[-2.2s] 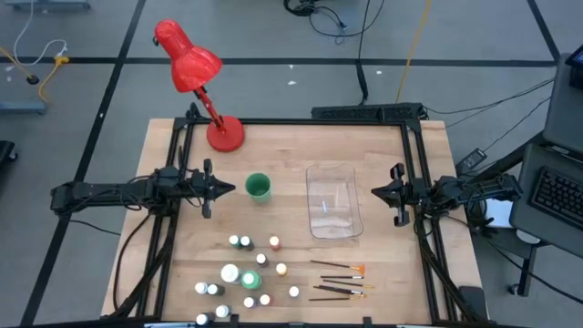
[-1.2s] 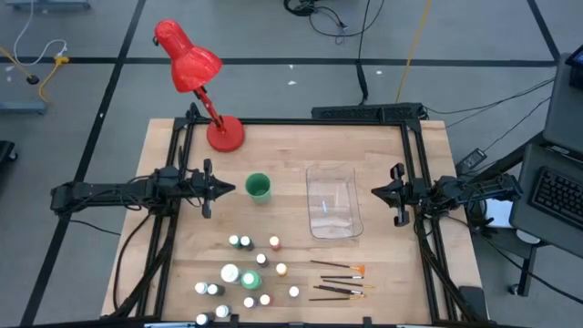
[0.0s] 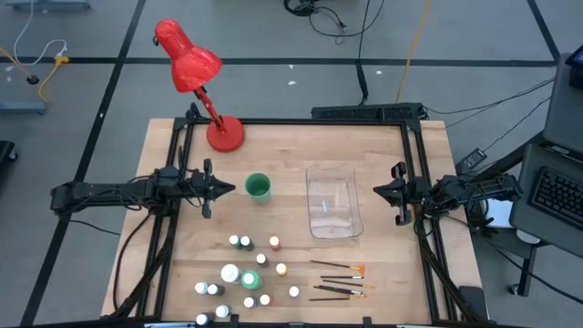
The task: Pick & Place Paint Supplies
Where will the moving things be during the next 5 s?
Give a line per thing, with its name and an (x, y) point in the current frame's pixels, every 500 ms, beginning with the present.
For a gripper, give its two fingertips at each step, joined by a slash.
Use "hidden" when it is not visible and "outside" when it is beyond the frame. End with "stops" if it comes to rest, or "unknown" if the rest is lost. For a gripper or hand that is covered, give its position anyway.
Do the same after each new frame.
orange fan paintbrush: (338, 265) (338, 265) (338, 265) (338, 265) (338, 265) (338, 265) (338, 265) (338, 265) (335, 268) (329, 274) (322, 280)
robot's right gripper: (372, 191)/(372, 191) (378, 188)/(378, 188) (359, 202)/(358, 194) (361, 246)/(360, 234) (372, 266)/(373, 254) (359, 272)/(360, 260) (356, 271)/(357, 260) (356, 271)/(356, 262) (355, 269)/(355, 269) (348, 266)/(348, 266) (340, 277)/(340, 277)

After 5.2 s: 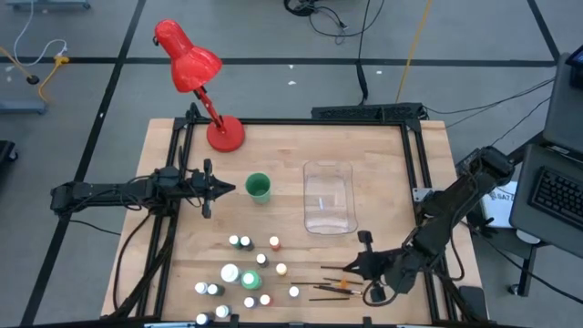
thin paintbrush with yellow tip: (348, 282) (348, 280) (348, 280) (348, 280) (349, 277) (350, 271) (338, 257) (330, 249) (324, 244) (324, 245) (322, 239)
short paintbrush with silver ferrule: (342, 268) (341, 258) (341, 253) stops
robot's right gripper: (344, 270)/(344, 270) (366, 284)/(366, 284) (377, 287)/(379, 278) (374, 285)/(375, 275) (377, 276)/(378, 276) (378, 271)/(378, 271) (361, 259)/(361, 259) (326, 251)/(326, 251) (321, 239)/(321, 239) (325, 243)/(325, 243) (323, 237)/(323, 237)

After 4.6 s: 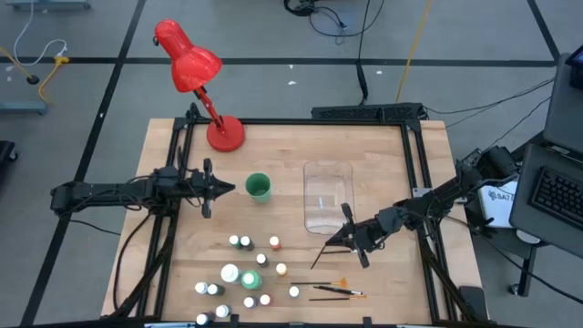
thin paintbrush with yellow tip: (324, 246) (322, 237) (316, 209) (315, 214) (315, 215) (316, 213) (316, 212) (316, 211) (315, 210) (282, 186) (263, 176)
robot's left gripper: (236, 186)/(236, 187) (231, 177)/(231, 179) (249, 176)/(249, 177) (285, 205)/(285, 207) (295, 207)/(290, 223) (303, 208)/(297, 226) (302, 211)/(296, 229) (302, 209)/(297, 226) (300, 217)/(300, 218) (290, 192)/(290, 192) (269, 172)/(269, 172)
robot's right gripper: (325, 243)/(325, 243) (322, 234)/(322, 234) (315, 207)/(315, 207) (315, 212)/(315, 212) (316, 213)/(316, 213) (315, 210)/(315, 210) stops

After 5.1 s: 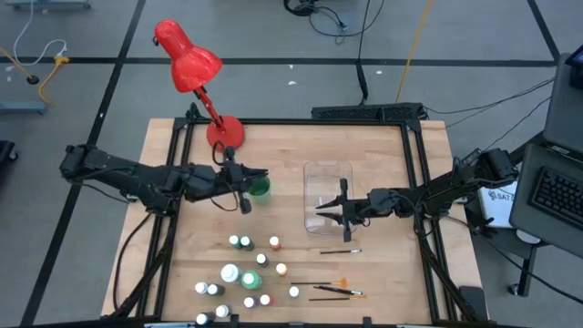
robot's left gripper: (269, 172)/(269, 172) (274, 174)/(274, 174) (269, 171)/(269, 171) (269, 172)/(271, 175) (265, 172)/(268, 181) (227, 168)/(227, 169) (230, 182)/(230, 182) (233, 177)/(233, 178) (234, 179)/(234, 179) (232, 175)/(232, 175) (232, 181)/(232, 182)

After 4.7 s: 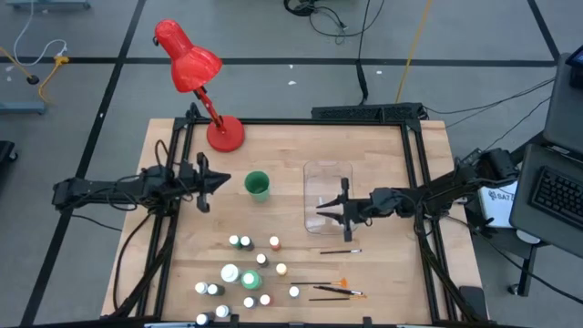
orange fan paintbrush: (320, 282) (320, 282) (320, 282) (320, 282) (321, 282) (322, 282) (319, 277) (310, 265) (299, 254) (282, 247) (272, 242)
robot's left gripper: (232, 177)/(232, 178) (232, 181)/(232, 181) (232, 179)/(232, 181) (232, 179)/(232, 180) (231, 177)/(232, 178) (231, 177)/(232, 178) (231, 177)/(231, 178) (232, 178)/(232, 179) (233, 200)/(232, 201) (239, 201)/(239, 203) (238, 215)/(237, 218)
robot's right gripper: (316, 212)/(316, 207) (327, 221)/(327, 220) (345, 260)/(344, 257) (341, 282)/(337, 270) (339, 289)/(337, 279) (342, 283)/(341, 277) (345, 279)/(344, 279) (342, 265)/(342, 265) (311, 253)/(311, 253) (286, 235)/(286, 235) (280, 235)/(280, 235)

